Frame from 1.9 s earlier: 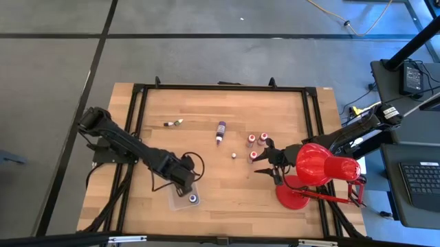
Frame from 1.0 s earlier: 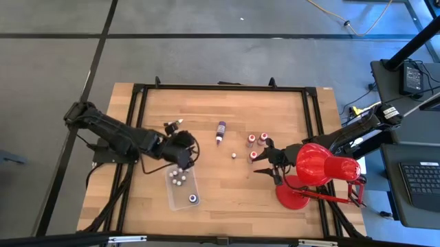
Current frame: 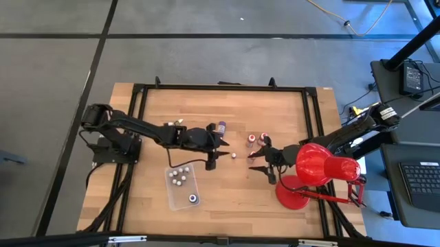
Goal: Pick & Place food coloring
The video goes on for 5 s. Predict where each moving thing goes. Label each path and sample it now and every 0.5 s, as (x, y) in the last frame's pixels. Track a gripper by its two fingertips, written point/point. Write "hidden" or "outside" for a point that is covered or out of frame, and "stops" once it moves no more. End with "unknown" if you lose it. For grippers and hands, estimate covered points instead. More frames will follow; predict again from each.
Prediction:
robot's left gripper: (229, 146)/(229, 153) (232, 149)/(232, 156) (213, 139)/(214, 147) (211, 143)/(211, 151) (211, 145)/(211, 153) (210, 145)/(211, 153) (210, 145)/(211, 153) (210, 145)/(211, 153) (210, 146)/(211, 153) (203, 145)/(203, 153) (198, 145)/(198, 153)
robot's right gripper: (249, 168)/(248, 158) (246, 160)/(246, 150) (232, 157)/(233, 147) (230, 159)/(231, 150) (234, 159)/(235, 151) (234, 159)/(235, 153) (234, 159)/(235, 154) (233, 159)/(233, 155) (225, 157)/(225, 153) (211, 155)/(211, 151) (204, 157)/(204, 153)

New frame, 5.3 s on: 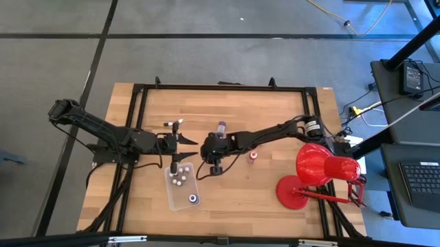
robot's left gripper: (198, 144)/(198, 153) (198, 144)/(198, 153) (198, 144)/(198, 153) (198, 145)/(198, 153) (198, 145)/(198, 153) (198, 146)/(198, 154) (199, 151)/(198, 159) (206, 151)/(206, 158) (208, 156)/(207, 162) stops
robot's right gripper: (205, 160)/(205, 156) (207, 162)/(207, 158) (207, 162)/(207, 158) (207, 163)/(207, 156) (217, 168)/(216, 161) (229, 170)/(228, 162) (242, 168)/(241, 161) (245, 168)/(244, 161) (247, 172)/(246, 165) stops

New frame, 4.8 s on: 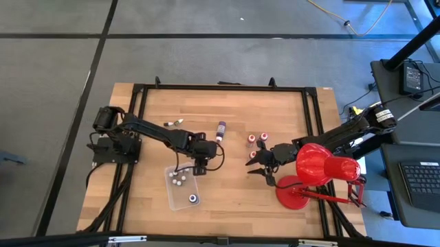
robot's left gripper: (207, 155)/(207, 161) (205, 157)/(205, 163) (206, 157)/(206, 163) (206, 157)/(206, 163) (206, 158)/(206, 162) (207, 156)/(207, 159) (186, 167)/(187, 170) (176, 173)/(177, 176) (182, 182)/(183, 185) (176, 188)/(178, 191) (175, 187)/(177, 190)

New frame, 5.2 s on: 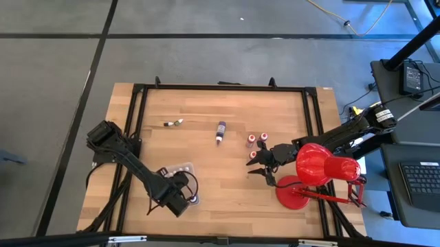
robot's left gripper: (175, 187)/(177, 190) (176, 184)/(178, 188) (176, 184)/(179, 189) (174, 179)/(177, 184) (177, 148)/(181, 152) (180, 129)/(182, 132) (181, 111)/(183, 115) (181, 113)/(183, 117) (181, 116)/(183, 119) (179, 119)/(181, 123) (174, 123)/(176, 126)

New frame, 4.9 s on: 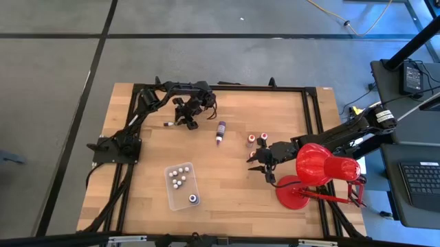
small olive food coloring bottle: (179, 122) (179, 122) (179, 122) (179, 122) (179, 121) (180, 121) (176, 127) (172, 132) (173, 137) (174, 141) (175, 143)
robot's left gripper: (175, 122)/(177, 126) (174, 123)/(176, 127) (174, 123)/(176, 127) (174, 123)/(176, 126) (176, 122)/(178, 125) (177, 121)/(178, 124) (192, 113)/(193, 116) (178, 133)/(179, 135) (177, 141)/(178, 143) (175, 139)/(177, 141) (174, 137)/(176, 140)

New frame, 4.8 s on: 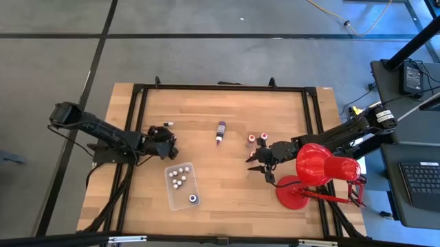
robot's left gripper: (174, 137)/(176, 139) (173, 138)/(177, 141) (174, 134)/(178, 139) (172, 133)/(175, 139) (166, 130)/(170, 135) (174, 128)/(176, 135) (177, 135)/(173, 141) (180, 138)/(176, 143) (178, 140)/(173, 144) stops

